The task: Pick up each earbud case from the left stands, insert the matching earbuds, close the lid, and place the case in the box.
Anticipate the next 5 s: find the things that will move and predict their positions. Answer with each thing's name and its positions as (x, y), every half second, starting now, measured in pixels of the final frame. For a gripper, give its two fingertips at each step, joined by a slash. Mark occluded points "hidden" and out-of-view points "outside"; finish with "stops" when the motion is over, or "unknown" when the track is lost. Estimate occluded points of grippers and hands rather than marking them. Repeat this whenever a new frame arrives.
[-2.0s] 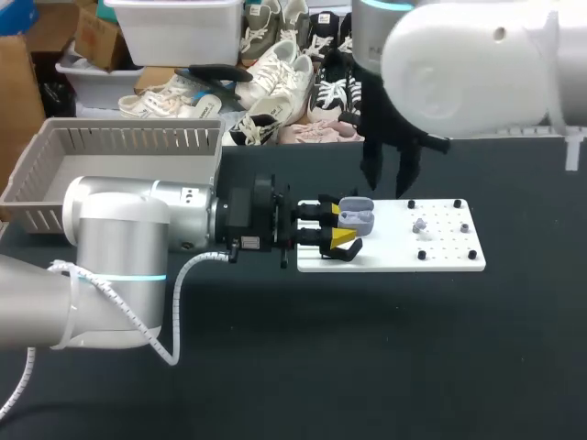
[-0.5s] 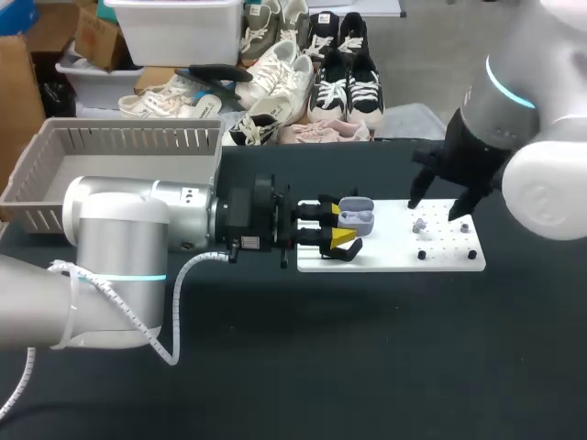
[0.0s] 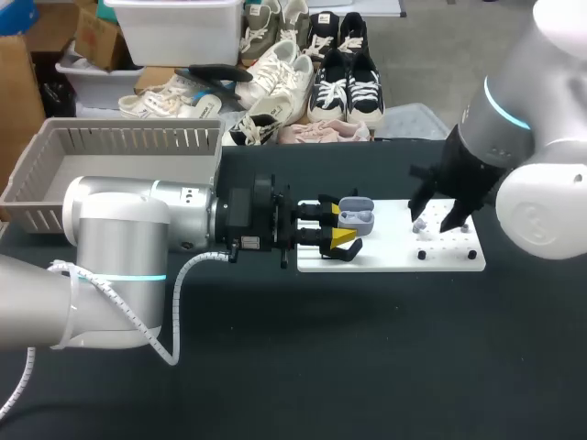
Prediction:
lavender earbud: (419, 225) (419, 225) (419, 225) (419, 225) (419, 225) (418, 223) (418, 222) (424, 218) (430, 211) (431, 203) (418, 190)
robot's right gripper: (418, 219)/(442, 228) (413, 221)/(435, 229) (413, 220)/(432, 228) (414, 221)/(431, 228) (415, 224)/(428, 230) (418, 225)/(425, 229) (416, 222)/(424, 225) (420, 216)/(428, 219) (428, 210)/(438, 212) (429, 201)/(438, 202) (415, 190)/(425, 191)

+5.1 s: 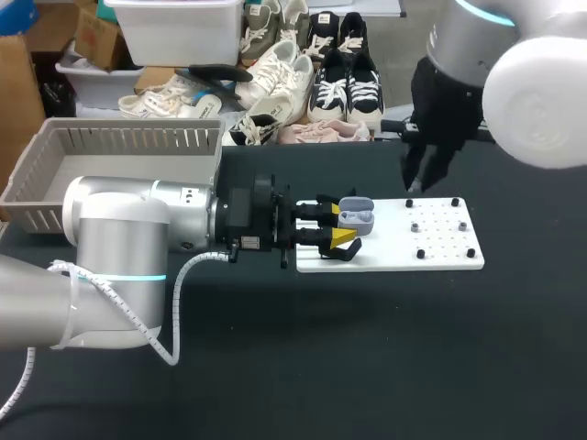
lavender earbud: (415, 187) (389, 194) (363, 201) (351, 205) (351, 205) (352, 206) (352, 208) (352, 209) (351, 210) stops
robot's right gripper: (411, 186)/(421, 187) (381, 196)/(392, 196) (350, 203)/(360, 202) (346, 204)/(356, 204) (346, 205)/(355, 204) (346, 207)/(356, 206) (347, 206)/(356, 205) (347, 208)/(356, 207) (346, 209)/(355, 208) (347, 211)/(356, 210) (347, 214)/(356, 213)

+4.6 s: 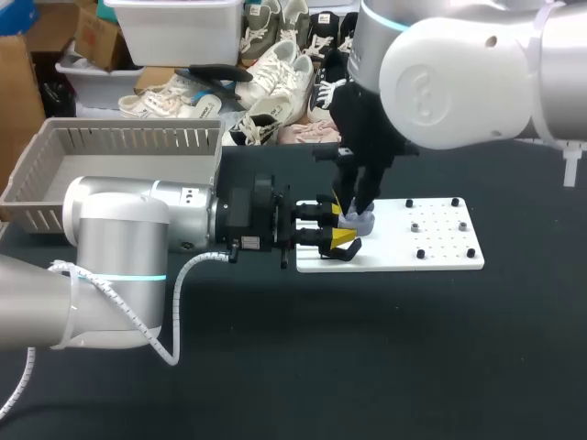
lavender earbud case: (357, 217) (357, 217) (357, 217) (357, 217) (357, 217) (357, 217) (346, 213) (329, 205) (312, 197) (245, 174) (174, 153)
robot's left gripper: (353, 218)/(354, 232) (353, 218)/(354, 232) (353, 218)/(354, 232) (353, 218)/(354, 232) (353, 218)/(354, 232) (353, 218)/(354, 232) (353, 218)/(354, 232) (353, 218)/(354, 232) (331, 204)/(332, 218) (242, 172)/(246, 185) (154, 148)/(162, 158)
robot's right gripper: (347, 211)/(356, 210) (347, 214)/(356, 213) (342, 214)/(362, 212) (337, 208)/(363, 205) (351, 193)/(411, 193) (368, 179)/(427, 185) (360, 192)/(417, 198) (363, 201)/(421, 206) (385, 176)/(443, 188) (393, 181)/(451, 194) (392, 181)/(450, 194)

